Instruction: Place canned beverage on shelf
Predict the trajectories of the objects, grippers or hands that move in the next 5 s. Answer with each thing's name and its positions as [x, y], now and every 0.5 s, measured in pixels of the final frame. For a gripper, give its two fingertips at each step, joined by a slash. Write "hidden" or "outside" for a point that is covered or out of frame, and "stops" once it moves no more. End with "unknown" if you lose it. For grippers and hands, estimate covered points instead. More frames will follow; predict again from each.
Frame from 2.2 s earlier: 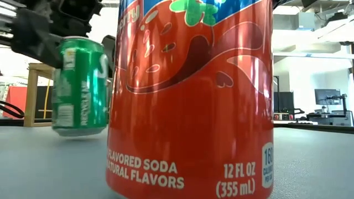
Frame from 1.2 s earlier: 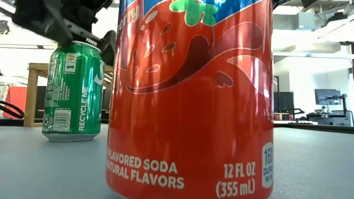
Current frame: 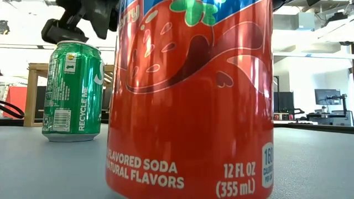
green Sprite can: [74, 91] [71, 91] [68, 91] [63, 91] [57, 92] [50, 93] [51, 94] stops
robot's left gripper: [81, 64]/[102, 40] [70, 83]/[86, 63] [70, 85]/[75, 70] [65, 80]/[31, 65] [69, 72]/[24, 61] [73, 79]/[23, 68] [76, 80]/[26, 71] [88, 53]/[43, 40] [88, 11]/outside [75, 25]/[55, 3] [61, 50]/[47, 36]

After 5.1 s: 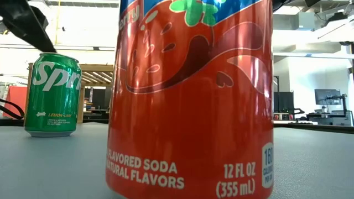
green Sprite can: [53, 95] [53, 95] [54, 95] [56, 96] [58, 90] [77, 52] [97, 20] [103, 27] [104, 41] [105, 47] [106, 48]
robot's left gripper: [58, 54]/[45, 40] [50, 76]/[42, 75] [63, 96]/[62, 94] [73, 92]/[74, 92] [76, 85]/[74, 87] [99, 28]/[95, 22] [106, 14]/[106, 10] [111, 23]/[110, 20] [113, 40]/[113, 35] [113, 51]/[113, 45] [113, 52]/[113, 45]
robot's right gripper: [195, 12]/[189, 33] [193, 15]/[188, 35] [192, 17]/[188, 36] [192, 17]/[188, 36] [192, 17]/[188, 36] [192, 16]/[187, 36] [192, 17]/[187, 36] [191, 18]/[187, 37] [194, 17]/[188, 36] [195, 19]/[189, 38] [196, 21]/[190, 39]

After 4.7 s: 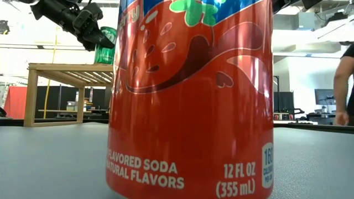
green Sprite can: [106, 48] [106, 48] [106, 48] [106, 48] [106, 48] [108, 48] [108, 47] [109, 37] [109, 45] [107, 48] [107, 49]
robot's left gripper: [113, 51]/[113, 45] [112, 49]/[111, 42] [100, 53]/[101, 46] [95, 60]/[98, 49] [98, 59]/[106, 50] [105, 59]/[115, 54] [107, 57]/[114, 55] [110, 47]/[112, 43] [112, 55]/[111, 48] [110, 60]/[109, 52] [110, 61]/[108, 52]

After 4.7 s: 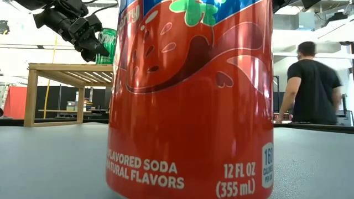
green Sprite can: [107, 49] [107, 49] [107, 49] [107, 49] [107, 49] [108, 49] [110, 50] [111, 50] [113, 51] stops
robot's left gripper: [110, 61]/[109, 52] [107, 56]/[106, 47] [87, 62]/[87, 54] [90, 51]/[85, 39] [91, 51]/[91, 50] [99, 57]/[99, 57] [105, 57]/[105, 57] [106, 58]/[106, 58] [108, 57]/[108, 57] [108, 59]/[108, 59] [108, 61]/[108, 61]

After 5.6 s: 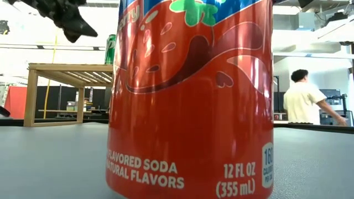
robot's left gripper: [97, 33]/[97, 33] [94, 22]/[94, 22] outside outside [37, 4]/[37, 4] [46, 5]/[46, 5] [76, 3]/[76, 3] [77, 4]/[77, 4] [73, 2]/[73, 2] stops
robot's right gripper: [186, 1]/[183, 25] outside/[181, 14] outside/[171, 13] outside outside outside outside outside outside outside outside

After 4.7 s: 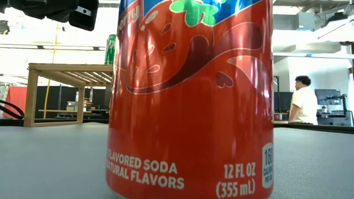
robot's left gripper: [73, 3]/[73, 3] [73, 4]/[73, 4] [72, 9]/[72, 9] [72, 16]/[72, 16] [70, 17]/[70, 17] [70, 17]/[70, 17] [70, 17]/[70, 17] [69, 17]/[69, 17] [66, 15]/[66, 15] [62, 27]/[62, 27] [64, 27]/[64, 27]
robot's right gripper: outside outside [206, 27]/[190, 34] [201, 64]/[183, 63] [199, 66]/[178, 63] [198, 65]/[178, 63] [181, 62]/[166, 63] [172, 58]/[160, 59] [178, 51]/[169, 56] [205, 61]/[204, 65] [161, 78]/[179, 81]

